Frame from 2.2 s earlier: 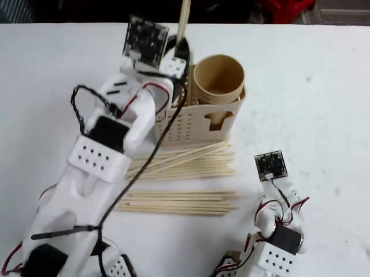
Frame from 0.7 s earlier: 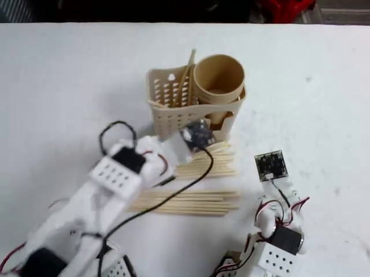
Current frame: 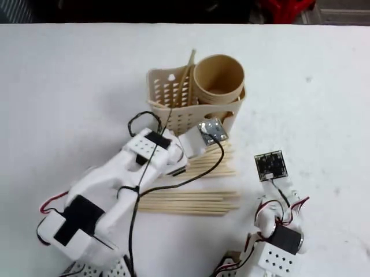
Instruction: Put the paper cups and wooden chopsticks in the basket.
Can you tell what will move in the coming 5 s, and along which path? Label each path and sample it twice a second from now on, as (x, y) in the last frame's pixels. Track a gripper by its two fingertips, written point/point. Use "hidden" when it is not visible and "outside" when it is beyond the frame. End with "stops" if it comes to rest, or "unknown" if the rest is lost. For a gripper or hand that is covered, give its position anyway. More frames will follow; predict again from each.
wooden chopstick: (179, 160) (179, 160) (177, 158) (175, 154) (172, 152) (171, 164) (176, 184) (181, 202) stops
wooden chopstick: (176, 158) (177, 158) (176, 156) (174, 152) (171, 150) (170, 162) (173, 178) stops
left gripper: (175, 154)/(180, 162) (178, 157)/(180, 161) (177, 156)/(179, 159) (176, 152)/(177, 156) (173, 148)/(176, 152) (176, 158)/(178, 162) (175, 171)/(179, 177) (144, 158)/(150, 165) (108, 123)/(116, 127) (101, 121)/(110, 124) (101, 127)/(109, 129)
right gripper: (274, 196)/(281, 194) (275, 196)/(281, 194) (275, 196)/(282, 194) (275, 196)/(282, 194) (275, 196)/(282, 194) (275, 196)/(282, 194) (275, 196)/(282, 194) (280, 190)/(287, 188) (241, 163)/(249, 157) (208, 181)/(209, 171) (185, 203)/(181, 192)

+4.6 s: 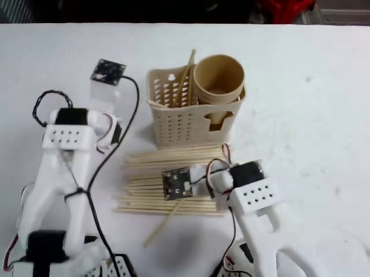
wooden chopstick: (179, 204) (179, 204) (179, 204) (175, 196) (173, 185) (176, 163) (179, 147) (183, 98) (168, 89) (153, 79) (139, 67)
wooden chopstick: (176, 195) (176, 195) (176, 195) (176, 193) (177, 190) (178, 186) stops
left gripper: (101, 123)/(110, 125) (101, 128)/(109, 130) (102, 129)/(110, 131) (102, 129)/(110, 131) (102, 129)/(110, 131) (102, 128)/(110, 131) (102, 126)/(110, 129) (101, 124)/(109, 126) (98, 109)/(107, 111) (95, 95)/(104, 97) (91, 76)/(101, 77)
right gripper: (203, 187)/(201, 176) (181, 207)/(176, 196) (181, 206)/(176, 195) (176, 198)/(173, 189) (173, 187)/(171, 181) (175, 165)/(176, 162) (179, 149)/(181, 145) (185, 105)/(189, 103) (170, 96)/(174, 93) (155, 86)/(159, 84) (142, 76)/(146, 74)

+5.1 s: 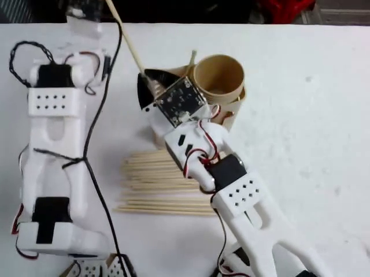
wooden chopstick: (138, 63) (136, 35) (154, 208) (127, 233) (115, 229) (116, 231) (116, 231) (116, 231) (116, 231) (116, 230) (115, 227)
left gripper: (90, 68)/(99, 69) (106, 38)/(117, 39) (106, 34)/(116, 36) (77, 73)/(89, 75) (63, 131)/(76, 138) (83, 182)/(94, 192) (85, 179)/(97, 186) (89, 179)/(102, 185) (98, 187)/(109, 189) (97, 184)/(104, 184) (98, 180)/(104, 180)
right gripper: (141, 73)/(145, 71) (134, 33)/(138, 32) (159, 16)/(166, 13) (167, 92)/(174, 84) (175, 144)/(180, 135) (189, 174)/(193, 165) (195, 181)/(199, 172) (204, 189)/(209, 180) (205, 195)/(210, 187) stops

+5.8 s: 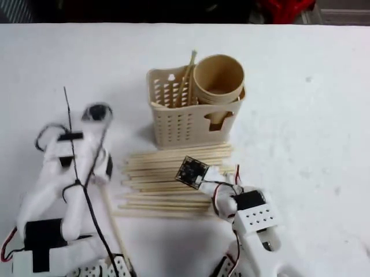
wooden chopstick: (114, 223) (111, 148) (144, 102) (177, 55) (174, 84) (165, 93) stops
wooden chopstick: (175, 181) (175, 181) (175, 181) (175, 181) (175, 181) (175, 181) (175, 181) (175, 181) (175, 180) (178, 171) (183, 124)
wooden chopstick: (178, 186) (178, 186) (178, 186) (178, 186) (178, 186) (178, 186) (178, 186) (178, 185) (178, 183) (181, 173) (186, 124)
left gripper: (99, 173)/(103, 173) (108, 105)/(112, 106) (141, 57)/(146, 57) (174, 8)/(180, 9) (178, 32)/(197, 38) (183, 97)/(192, 109) (190, 165)/(193, 178) (188, 171)/(190, 183) (187, 176)/(188, 185) (190, 168)/(191, 172) (195, 116)/(197, 120)
right gripper: (205, 195)/(210, 187) (211, 194)/(217, 186) (223, 192)/(230, 185) (236, 190)/(244, 184) (258, 188)/(267, 185) (268, 189)/(277, 188) stops

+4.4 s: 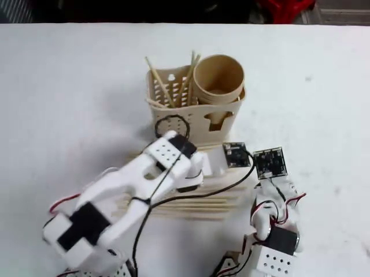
wooden chopstick: (176, 178) (183, 143) (191, 64) (188, 42) (177, 76) (170, 91) stops
wooden chopstick: (180, 180) (186, 144) (194, 62) (190, 40) (185, 76) (182, 90) stops
left gripper: (188, 176)/(189, 180) (195, 136)/(197, 140) (197, 52)/(201, 55) (190, 27)/(196, 29) (178, 45)/(188, 49) (158, 79)/(167, 84) (165, 136)/(171, 142) (172, 160)/(176, 167) (177, 174)/(179, 183) (167, 194)/(168, 204) (166, 200)/(166, 211)
right gripper: (266, 192)/(276, 190) (266, 192)/(276, 190) (266, 192)/(276, 190) (266, 192)/(276, 190) (266, 192)/(276, 190) (266, 192)/(276, 190) (266, 192)/(276, 190) (269, 192)/(279, 191) (273, 193)/(283, 192) stops

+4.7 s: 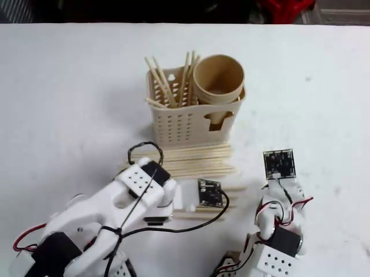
wooden chopstick: (175, 203) (175, 202) (178, 185) (183, 189) (187, 208) stops
wooden chopstick: (169, 216) (170, 212) (180, 194) (184, 189) stops
wooden chopstick: (182, 173) (182, 173) (182, 170) (182, 167) (183, 167) (184, 168) (182, 166) (180, 163) (181, 153) (184, 112) (186, 39)
left gripper: (163, 201)/(163, 212) (168, 199)/(168, 211) (179, 176)/(181, 187) (186, 156)/(189, 166) (192, 157)/(195, 167) (193, 162)/(195, 173) (190, 160)/(192, 169) (188, 158)/(189, 164) (188, 147)/(190, 152) (190, 103)/(194, 107) (188, 28)/(195, 31)

